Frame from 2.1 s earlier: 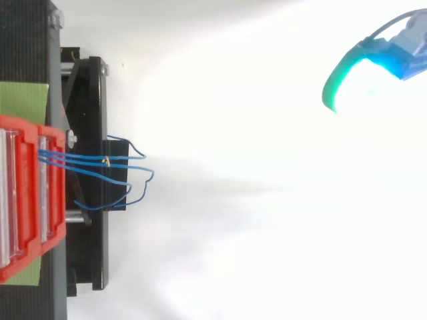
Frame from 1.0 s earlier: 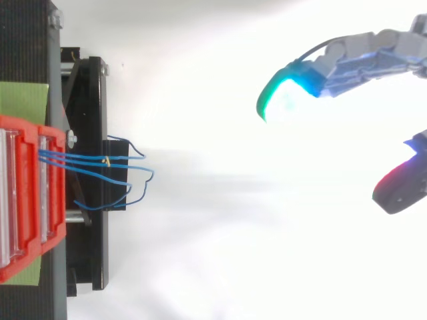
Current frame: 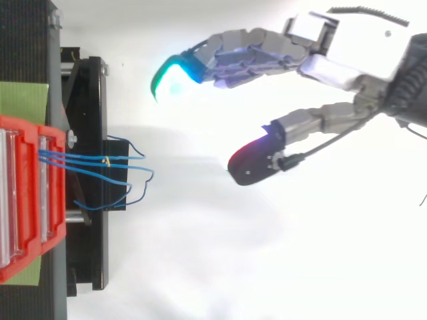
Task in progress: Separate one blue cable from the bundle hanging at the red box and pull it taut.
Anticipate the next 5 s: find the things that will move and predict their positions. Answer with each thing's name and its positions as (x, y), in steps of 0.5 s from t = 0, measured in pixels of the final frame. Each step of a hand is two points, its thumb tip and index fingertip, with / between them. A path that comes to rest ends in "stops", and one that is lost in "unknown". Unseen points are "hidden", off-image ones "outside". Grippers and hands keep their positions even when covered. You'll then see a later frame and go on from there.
blue cable: (104, 157) (104, 157) (104, 157) (105, 159) (106, 165) (108, 169) (109, 166) (114, 172) (117, 178) (121, 177) (134, 181)
blue cable: (120, 167) (120, 167) (120, 167) (120, 168) (120, 173) (120, 176) (120, 173) (122, 179) (124, 184) (125, 183) (134, 187)
blue cable: (104, 179) (104, 179) (104, 179) (104, 179) (103, 182) (103, 184) (103, 184) (102, 195) (98, 196) (99, 192) (100, 191)
small yellow tie: (107, 161) (107, 161) (107, 162) (107, 163) (106, 168) (107, 170) (108, 169) (114, 175) (122, 182) (122, 180) (134, 185)
robot hand with glowing fingertips: (225, 171)/(169, 110) (197, 188)/(142, 129) (172, 202)/(118, 148) (156, 201)/(109, 162) (148, 214)/(103, 176) (145, 226)/(101, 184) (140, 221)/(105, 186) (129, 217)/(114, 199) (128, 214)/(120, 207) (135, 220)/(122, 202) (150, 221)/(143, 206)

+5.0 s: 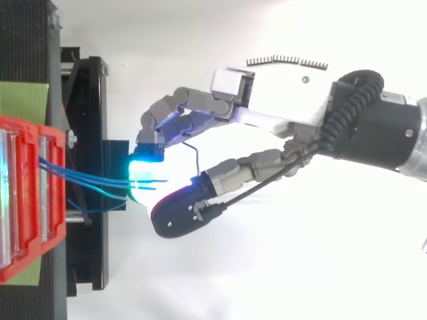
blue cable: (134, 181) (138, 181) (148, 189) (153, 195) (154, 193) (155, 192) (154, 192) (155, 189) (155, 185) (151, 180) (151, 178)
blue cable: (134, 187) (138, 188) (139, 196) (134, 202) (136, 202) (138, 202) (138, 200) (138, 198) (139, 195) (140, 190) (141, 188)
small yellow tie: (134, 185) (131, 185) (134, 193) (140, 201) (142, 200) (145, 199) (143, 197) (143, 195) (141, 191) (135, 186) (135, 184)
robot hand with glowing fingertips: (150, 221)/(143, 206) (149, 213)/(144, 207) (149, 223)/(147, 211) (165, 243)/(151, 211) (158, 232)/(152, 210) (151, 221)/(153, 209) (155, 228)/(153, 210) (156, 227)/(155, 206) (157, 222)/(153, 202) (155, 214)/(147, 198) (149, 201)/(146, 196)

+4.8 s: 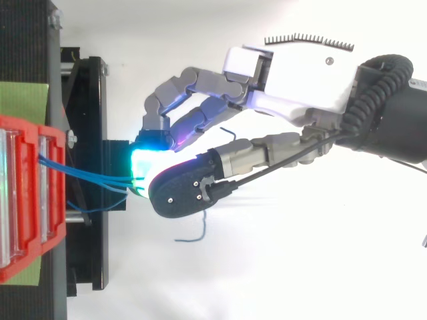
blue cable: (149, 178) (152, 178) (151, 178) (154, 179) (153, 179) (151, 179) (151, 179) (153, 180) (154, 181) (151, 177) (159, 185)
small yellow tie: (134, 183) (135, 184) (136, 183) (141, 185) (139, 185) (137, 184) (137, 184) (140, 187) (142, 188) (137, 183) (150, 190)
robot hand with glowing fingertips: (149, 200)/(145, 197) (148, 202)/(147, 196) (152, 206)/(147, 196) (157, 221)/(153, 195) (155, 214)/(151, 195) (153, 207)/(149, 195) (156, 208)/(149, 195) (164, 222)/(152, 196) (168, 227)/(154, 196) (154, 198)/(149, 193) (165, 204)/(163, 199)

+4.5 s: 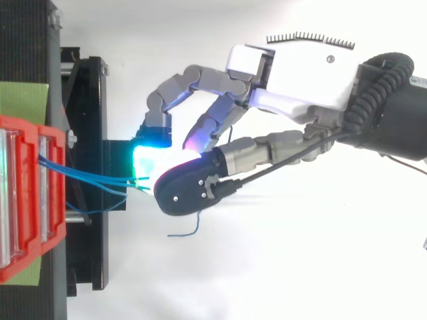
blue cable: (151, 177) (159, 185) (167, 192) (175, 199) (188, 196) (197, 180) (190, 197) (185, 203) (180, 209) (184, 202) (186, 200)
blue cable: (138, 187) (139, 192) (140, 197) (141, 201) (115, 205) (123, 198) (108, 209) (106, 209) (105, 208) (103, 197) (103, 195)
blue cable: (101, 187) (100, 189) (100, 190) (99, 191) (99, 196) (99, 191) stops
small yellow tie: (137, 183) (150, 190) (163, 197) (175, 203) (206, 198) (223, 181) (209, 201) (205, 207) (201, 214) (174, 210) (169, 208)
robot hand with glowing fingertips: (154, 198)/(149, 193) (165, 204)/(163, 199) (175, 210)/(178, 204) (185, 217)/(192, 210) (209, 216)/(217, 206) (229, 193)/(233, 191) (219, 211)/(218, 206) (219, 219)/(216, 211) (220, 228)/(213, 215) (218, 230)/(214, 218) (215, 229)/(214, 219)

